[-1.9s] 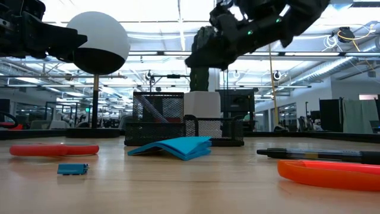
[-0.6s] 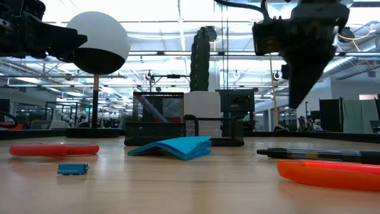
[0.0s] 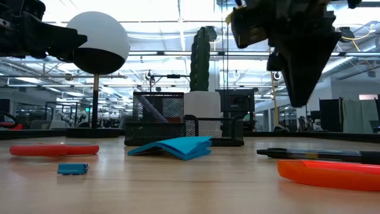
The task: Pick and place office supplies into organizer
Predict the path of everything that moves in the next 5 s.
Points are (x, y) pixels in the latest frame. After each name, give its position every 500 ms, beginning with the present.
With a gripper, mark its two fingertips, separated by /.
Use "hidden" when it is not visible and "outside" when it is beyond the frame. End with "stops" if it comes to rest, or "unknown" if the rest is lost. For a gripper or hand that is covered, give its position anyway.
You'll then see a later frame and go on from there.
black pen: (338, 156) (338, 156) (339, 156) (336, 156) (320, 156) (303, 156) (297, 156) stops
robot's right gripper: (300, 103)/(298, 105) (309, 119)/(303, 123) (312, 155)/(308, 155) (315, 165)/(313, 165) (295, 149)/(294, 149) (251, 120)/(251, 120) (262, 114)/(261, 117) (285, 142)/(278, 147) (324, 191)/(318, 187) (312, 189)/(310, 187) (307, 179)/(306, 178)

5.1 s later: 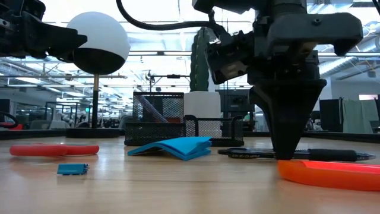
black pen: (297, 155) (283, 132) (224, 115) (183, 89) (142, 63) (151, 44) (176, 44) (176, 61) (165, 97) (157, 112) (156, 111)
robot's right gripper: (304, 173)/(303, 172) (275, 132)/(274, 132) (216, 111)/(216, 112) (167, 85)/(167, 85) (142, 61)/(142, 61) (151, 35)/(151, 35) (180, 41)/(181, 42) (178, 58)/(179, 58) (178, 67)/(180, 70) stops

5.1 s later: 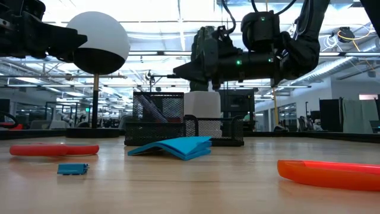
robot's right gripper: (178, 71)/(180, 73) (179, 70)/(181, 72) (212, 116)/(212, 115) (247, 93)/(245, 93) (283, 66)/(281, 75) (346, 102)/(339, 108) (369, 89)/(356, 97) outside outside outside outside

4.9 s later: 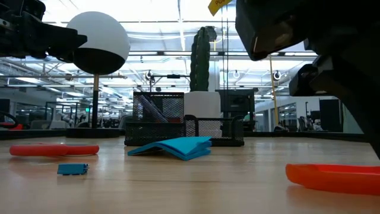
orange pen: (378, 180) (345, 158) (273, 110) (192, 74) (160, 37) (174, 33) (175, 41) (176, 46) (176, 42) (177, 45) (173, 62)
robot's right gripper: outside outside (277, 104)/(275, 105) (185, 71)/(184, 72) (157, 31)/(157, 32) (175, 29)/(175, 30) (178, 43)/(178, 43) (178, 41)/(178, 42) (177, 34)/(178, 37) (177, 35)/(178, 38) (175, 52)/(177, 55)

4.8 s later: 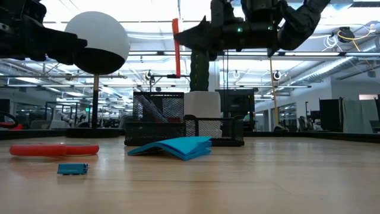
orange pen: (177, 48) (168, 83) (160, 111) stops
robot's left gripper: (86, 43)/(78, 39) (87, 36)/(80, 29) (89, 22)/(82, 12) (83, 4)/outside (105, 6)/outside (109, 22)/(98, 14) (114, 30)/(101, 22) (104, 68)/(87, 63) (43, 95)/(10, 91) (43, 152)/(14, 157) (56, 166)/(42, 170)
robot's right gripper: (177, 38)/(178, 40) (175, 61)/(177, 64) (174, 48)/(176, 52) (180, 19)/(180, 25) (183, 13)/(182, 19) (187, 32)/(186, 37) (189, 36)/(187, 41) (192, 42)/(190, 47) stops

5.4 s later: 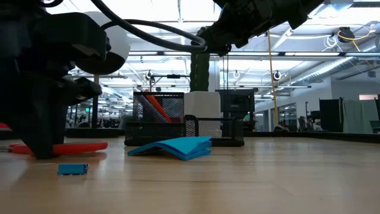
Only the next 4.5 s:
red-handled scissors: (47, 149) (63, 116) (85, 60) (115, 24) (142, 7) (145, 23) (153, 30) (162, 37) (170, 45) (180, 63)
robot's left gripper: (52, 168)/(50, 169) (78, 114)/(78, 114) (98, 34)/(98, 34) outside outside outside outside outside (172, 13)/(172, 13) (185, 37)/(185, 37)
robot's right gripper: (192, 44)/(191, 49) (192, 44)/(191, 49) (189, 37)/(187, 43) (191, 32)/(191, 37) (195, 28)/(195, 34) (194, 25)/(194, 31) stops

